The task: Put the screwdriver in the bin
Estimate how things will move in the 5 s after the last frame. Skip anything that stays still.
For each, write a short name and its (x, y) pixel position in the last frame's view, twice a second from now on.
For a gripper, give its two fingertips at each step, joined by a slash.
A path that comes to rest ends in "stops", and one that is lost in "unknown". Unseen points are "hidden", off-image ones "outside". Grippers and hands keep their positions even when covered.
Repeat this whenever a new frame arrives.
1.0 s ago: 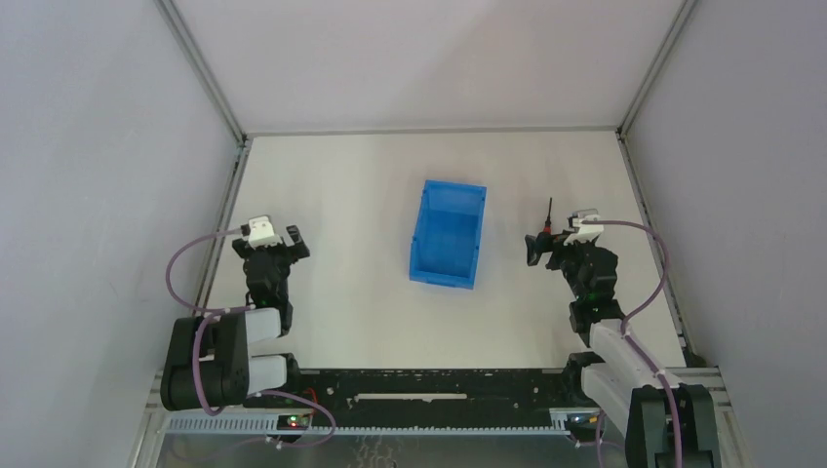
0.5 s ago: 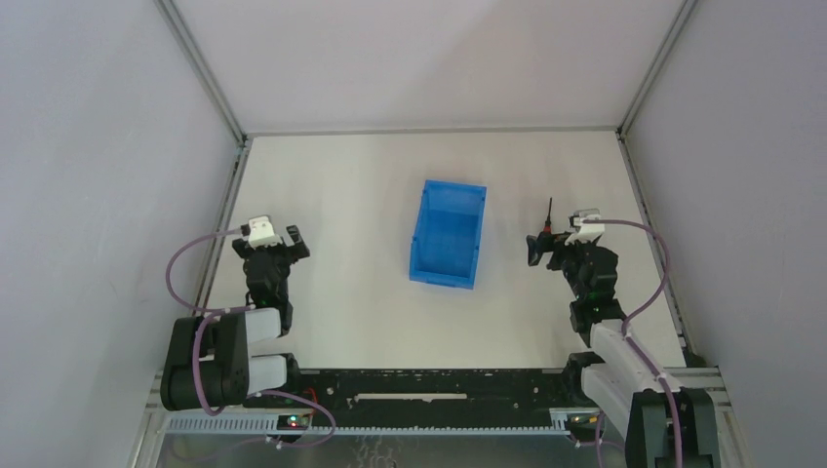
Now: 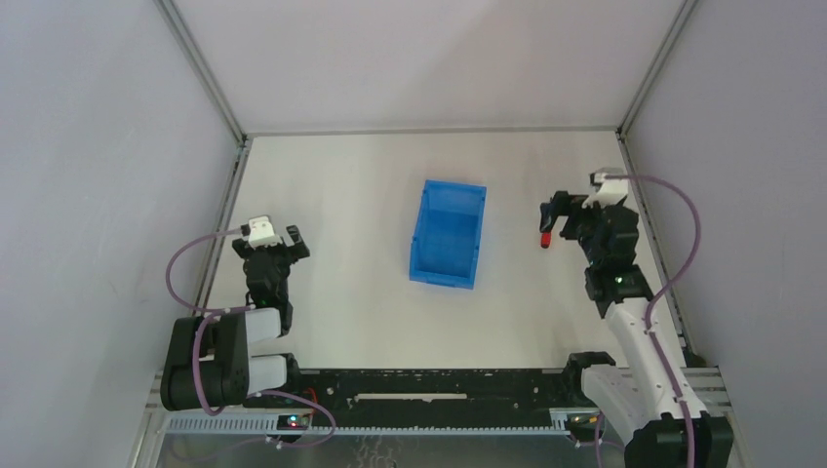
red-handled screwdriver: (547, 225) (547, 225) (547, 225) (547, 225) (547, 225) (547, 225) (547, 220) (548, 203) (529, 183) (489, 167) (450, 158)
right gripper: (544, 230)/(589, 234) (554, 213)/(602, 219) (543, 209)/(588, 215) (533, 224)/(574, 229) (531, 233)/(564, 238) (538, 235)/(553, 238) (540, 230)/(553, 233) (542, 216)/(555, 218) (523, 202)/(537, 203) (486, 191)/(500, 190) (449, 185)/(464, 183)

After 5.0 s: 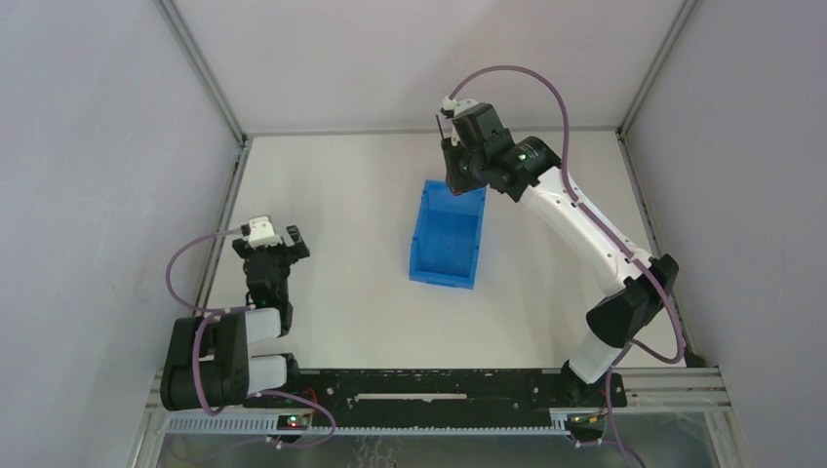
red-handled screwdriver: (447, 158) (442, 183) (446, 215) (444, 229) (443, 238) (447, 240) (454, 243) stops
right gripper: (447, 185)/(461, 182) (441, 205)/(455, 202) (444, 232)/(459, 228) (444, 243)/(456, 240) (442, 251)/(455, 247) (442, 252)/(458, 248) (434, 243)/(467, 236) (426, 219)/(471, 213) (433, 205)/(483, 201) (491, 190)/(542, 191) (542, 192)/(592, 196)

